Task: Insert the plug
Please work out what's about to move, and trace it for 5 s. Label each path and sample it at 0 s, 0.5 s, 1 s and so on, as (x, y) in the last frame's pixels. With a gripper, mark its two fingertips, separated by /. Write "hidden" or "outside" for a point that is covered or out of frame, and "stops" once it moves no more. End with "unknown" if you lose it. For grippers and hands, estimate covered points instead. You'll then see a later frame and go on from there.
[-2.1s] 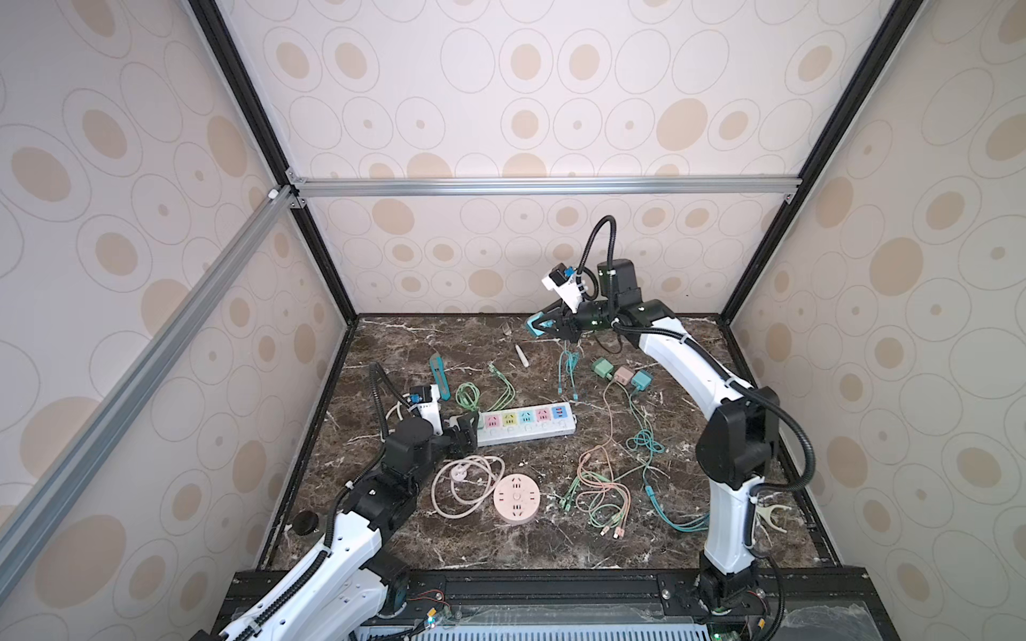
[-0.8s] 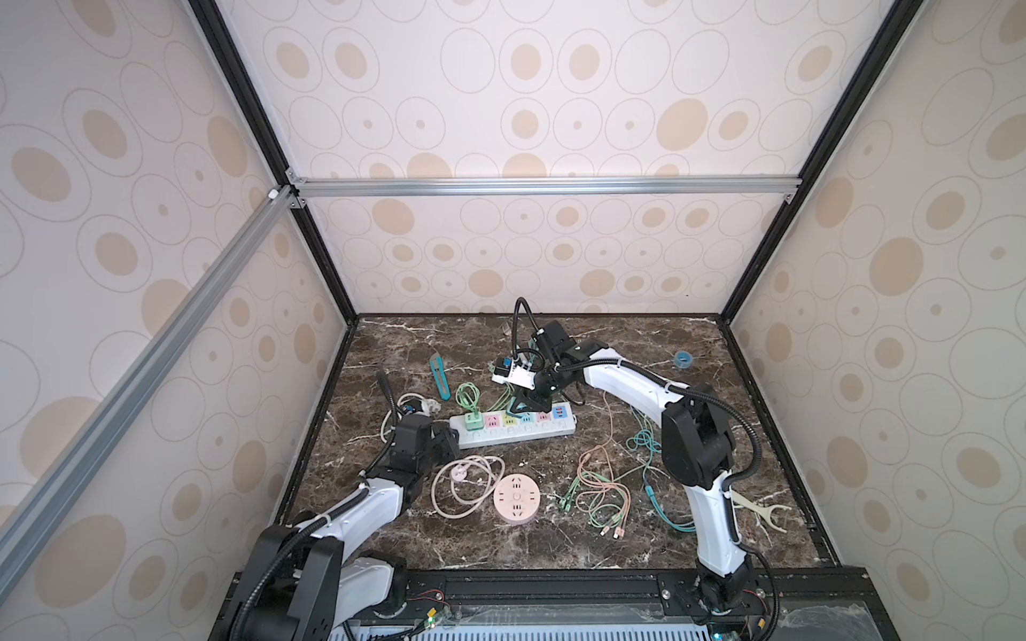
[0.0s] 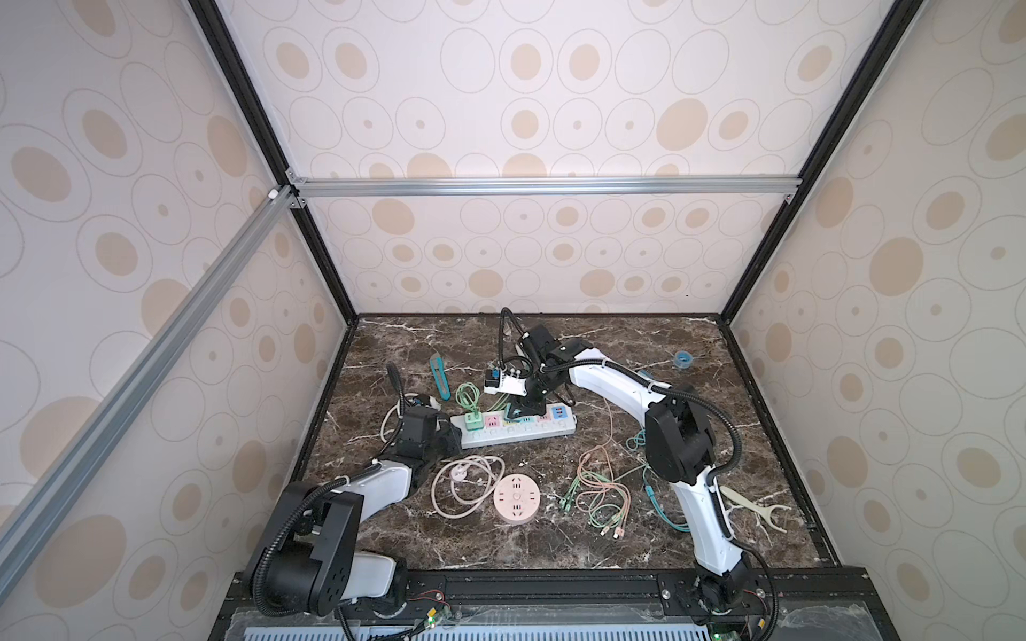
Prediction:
robot's left gripper: (446, 436)/(459, 432) (448, 437)/(460, 433) (448, 437)/(459, 433) (449, 434)/(459, 430) (449, 433)/(459, 430) (448, 431)/(459, 427) (444, 430)/(457, 426) (438, 432)/(456, 427) (435, 430)/(457, 424) (430, 419)/(458, 413) (428, 415)/(458, 409)
robot's right gripper: (509, 417)/(509, 407) (508, 417)/(508, 408) (506, 420)/(505, 411) (506, 421)/(505, 412) (506, 422)/(505, 412) (506, 423)/(505, 413) (506, 423)/(505, 413) (506, 427)/(506, 408) (513, 422)/(516, 396) (549, 410)/(561, 387) (614, 367)/(640, 363)

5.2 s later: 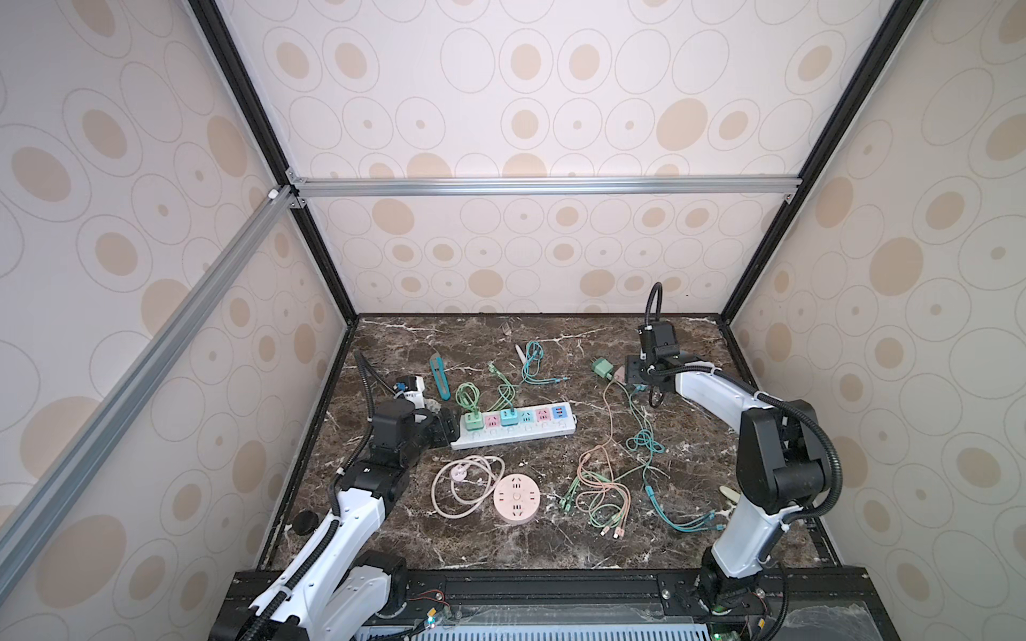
teal charger plug: (640, 380) (640, 380) (640, 380) (638, 380) (636, 380) (635, 380) (636, 379) (630, 372) (604, 360) (571, 362) (544, 383)
robot's left gripper: (428, 414)/(458, 409) (427, 414)/(458, 408) (427, 411)/(457, 406) (427, 412)/(457, 406) (427, 412)/(457, 406) (427, 412)/(457, 406) (427, 413)/(458, 408) (439, 405)/(469, 401) (468, 394)/(492, 395) (495, 390)/(513, 396) (518, 391)/(531, 398)
robot's right gripper: (629, 369)/(654, 370) (640, 373)/(663, 379) (635, 377)/(657, 384) (633, 383)/(654, 391) (630, 377)/(651, 385) (632, 378)/(650, 384) (634, 379)/(650, 384) (637, 372)/(653, 374) (597, 366)/(610, 358) (564, 372)/(572, 356) (543, 395)/(548, 376)

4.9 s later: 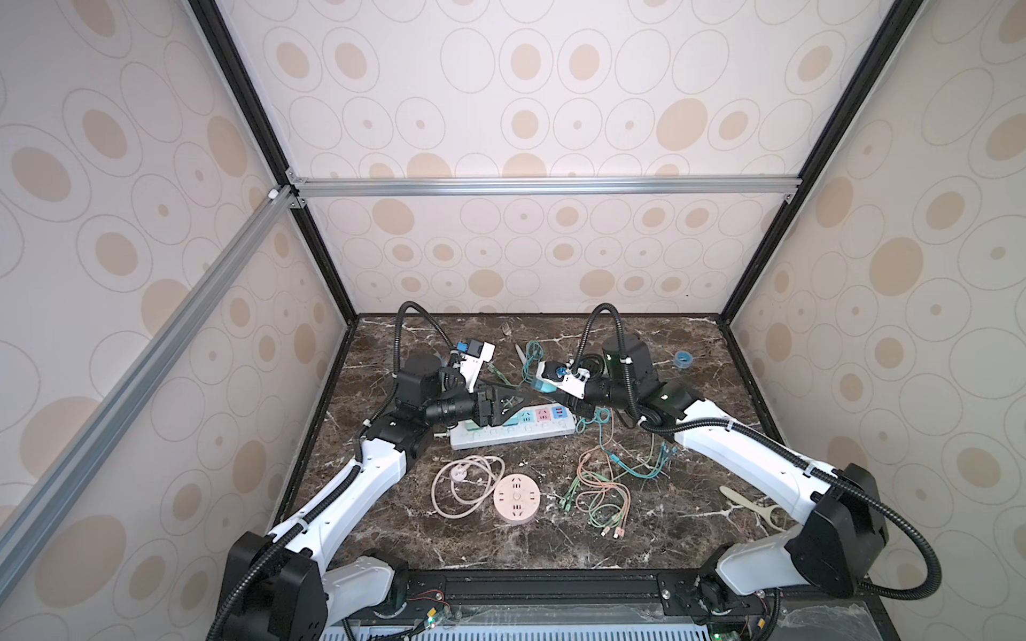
teal charger plug: (547, 381) (535, 391) (534, 393) (536, 390) (538, 383) (535, 362) (532, 362) (530, 363) (527, 364) (525, 365) (529, 346)
robot's left gripper: (516, 391)/(530, 398) (521, 390)/(532, 396) (526, 392)/(533, 395) (528, 391)/(533, 393) (525, 382)/(531, 384) (522, 359)/(528, 361) (522, 362)/(527, 366) (521, 365)/(525, 371) (520, 366)/(524, 372) (519, 368)/(522, 374) (506, 369)/(519, 384)
robot's right gripper: (545, 392)/(550, 373) (536, 402)/(539, 382) (534, 405)/(537, 384) (535, 400)/(538, 380) (551, 400)/(569, 367) (556, 392)/(566, 378) (541, 374)/(544, 362) (534, 372)/(534, 360) (528, 368)/(526, 359) (527, 369)/(526, 363) (534, 355)/(535, 348)

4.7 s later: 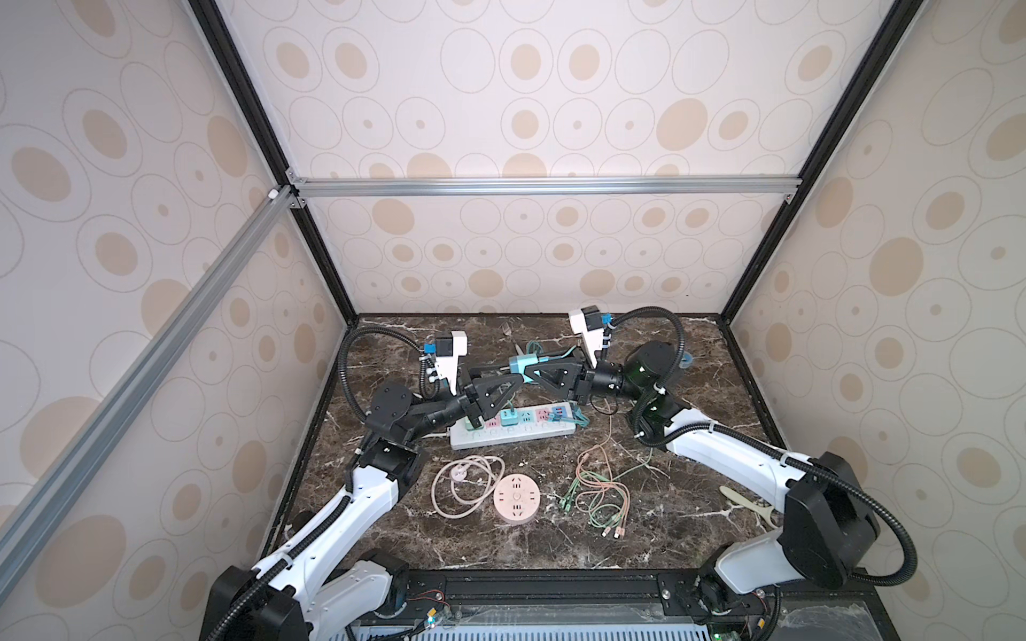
teal charger plug: (524, 365) (533, 329) (539, 296) (548, 348) (553, 370) (550, 380) (547, 389) (544, 398) (543, 402) stops
robot's left gripper: (515, 367)/(521, 377) (496, 378)/(513, 393) (475, 396)/(499, 402) (454, 417)/(481, 416) (441, 432)/(467, 424) (444, 441)/(463, 435) (448, 440)/(463, 435) (448, 443)/(461, 438) (448, 438)/(459, 434) (449, 432)/(459, 428) (450, 427)/(460, 424)
robot's right gripper: (526, 368)/(525, 362) (552, 328)/(554, 322) (537, 296)/(541, 290) (541, 351)/(546, 346) (544, 376)/(547, 369) (541, 393)/(543, 384) (540, 403)/(541, 393) (540, 406)/(540, 396) (540, 408)/(540, 398) stops

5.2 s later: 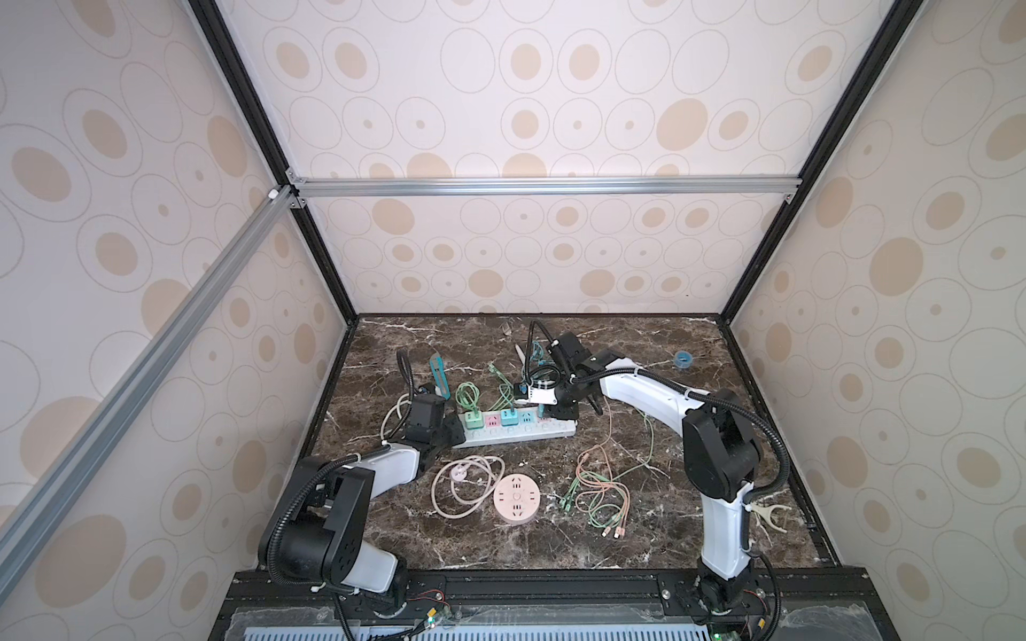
robot's left gripper: (450, 427)/(460, 424) (450, 426)/(460, 423) (450, 426)/(460, 423) (450, 426)/(459, 423) (450, 426)/(459, 423) (449, 427)/(458, 424) (444, 423)/(457, 420) (432, 421)/(456, 415) (428, 420)/(457, 413) stops
robot's right gripper: (545, 415)/(544, 405) (544, 416)/(543, 406) (543, 420)/(542, 409) (543, 420)/(542, 409) (543, 420)/(542, 409) (543, 420)/(542, 410) (542, 419)/(542, 409) (539, 419)/(541, 399) (547, 415)/(554, 391) (585, 367)/(610, 356) (610, 357)/(636, 360)

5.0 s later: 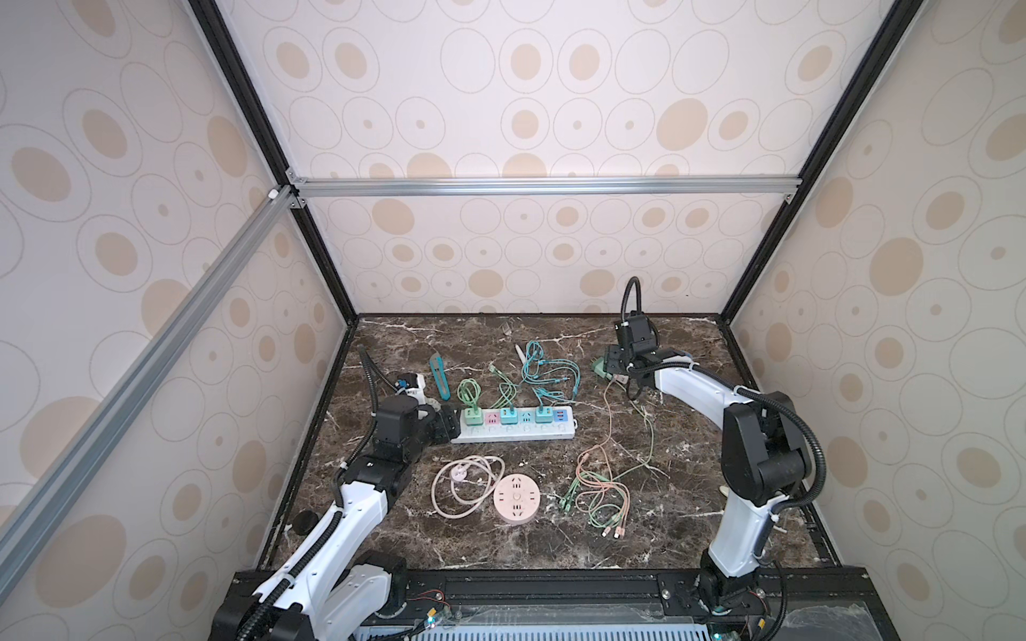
pink charger plug: (622, 373) (622, 373) (620, 373) (619, 373) (617, 369) (601, 356) (571, 364) (537, 393) (522, 401) stops
robot's left gripper: (427, 412)/(458, 406) (427, 413)/(458, 407) (427, 413)/(458, 407) (427, 413)/(458, 407) (431, 413)/(461, 408) (456, 407)/(483, 407) (482, 397)/(504, 400) (505, 398)/(521, 408) (513, 403)/(524, 409) stops
robot's right gripper: (611, 357)/(638, 360) (619, 367)/(643, 374) (614, 370)/(635, 378) (614, 370)/(632, 377) (614, 371)/(628, 374) (599, 351)/(612, 346) (565, 372)/(573, 356) (535, 404)/(539, 384) (521, 416)/(523, 395) (522, 414)/(524, 393) (521, 412)/(524, 387)

